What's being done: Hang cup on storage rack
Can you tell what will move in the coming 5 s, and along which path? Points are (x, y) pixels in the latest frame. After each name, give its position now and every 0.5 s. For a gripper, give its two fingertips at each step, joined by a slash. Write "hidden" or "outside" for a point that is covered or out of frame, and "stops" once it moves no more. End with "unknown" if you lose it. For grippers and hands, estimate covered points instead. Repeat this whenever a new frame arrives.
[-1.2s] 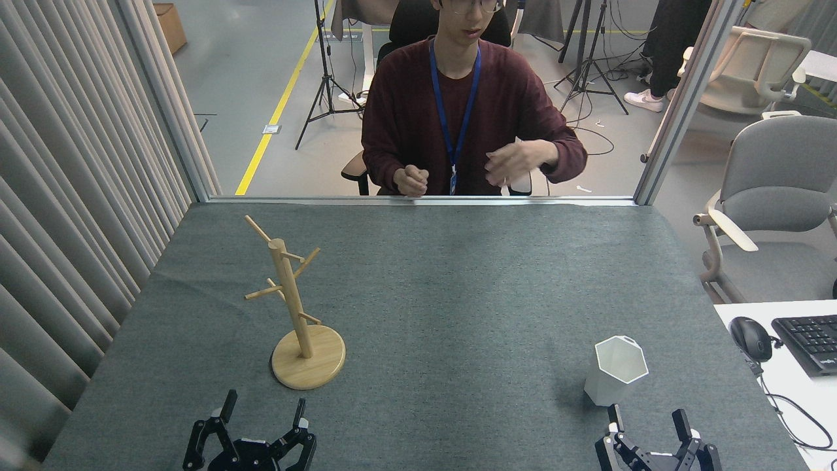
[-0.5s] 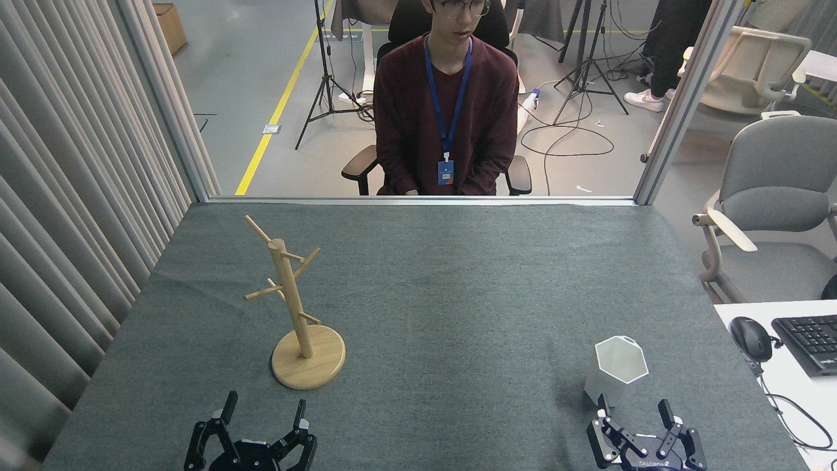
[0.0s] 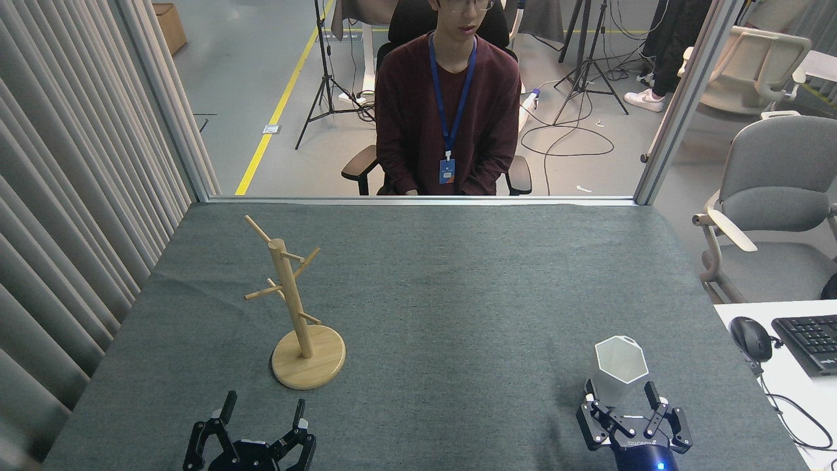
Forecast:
white hexagonal cup: (615, 370) (616, 365) (620, 365) (620, 363) (611, 354) (561, 325) (475, 339) (428, 368) (407, 386) (406, 395) (405, 395)
robot's left gripper: (237, 391)/(300, 397) (236, 391)/(299, 397) (236, 391)/(299, 397) (235, 390)/(299, 396) (238, 386)/(302, 393) (330, 388)/(387, 413) (374, 395)/(428, 429) (374, 392)/(428, 426) (372, 391)/(426, 424) (377, 388)/(422, 415) (386, 386)/(415, 403)
robot's right gripper: (644, 382)/(591, 381) (640, 369)/(588, 369) (646, 369)/(594, 369) (647, 360)/(595, 361) (633, 349)/(596, 350) (579, 312)/(539, 316) (478, 329)/(435, 342) (438, 356)/(393, 372) (420, 372)/(374, 391) (422, 382)/(376, 401) (432, 384)/(370, 411)

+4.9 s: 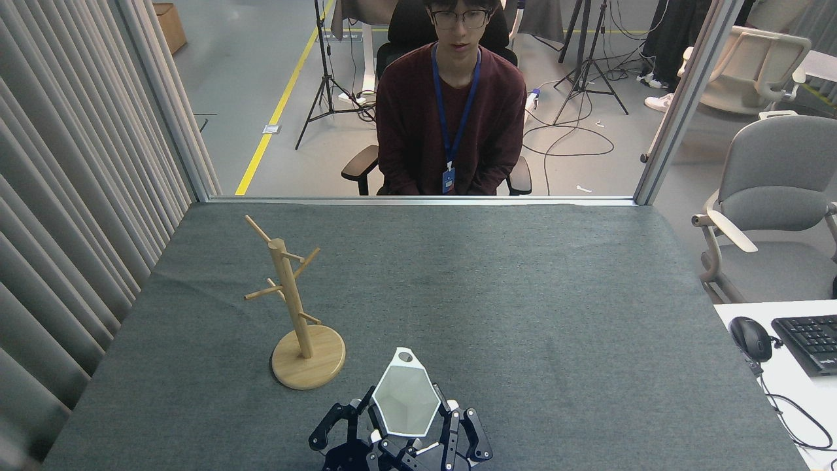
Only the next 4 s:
white hexagonal cup: (405, 396) (402, 390) (394, 389) (280, 350) (238, 330) (246, 319) (263, 316) (274, 319) (277, 320)
robot's left gripper: (387, 386)/(416, 404) (386, 385)/(415, 402) (380, 382)/(410, 399) (266, 346)/(301, 352) (199, 326)/(234, 332) (218, 316)/(249, 324) (228, 314)/(280, 330) (247, 323)/(299, 340) (233, 357)/(289, 371)
robot's right gripper: (427, 383)/(372, 406) (435, 381)/(371, 408) (545, 338)/(486, 334) (610, 374)/(553, 370) stops

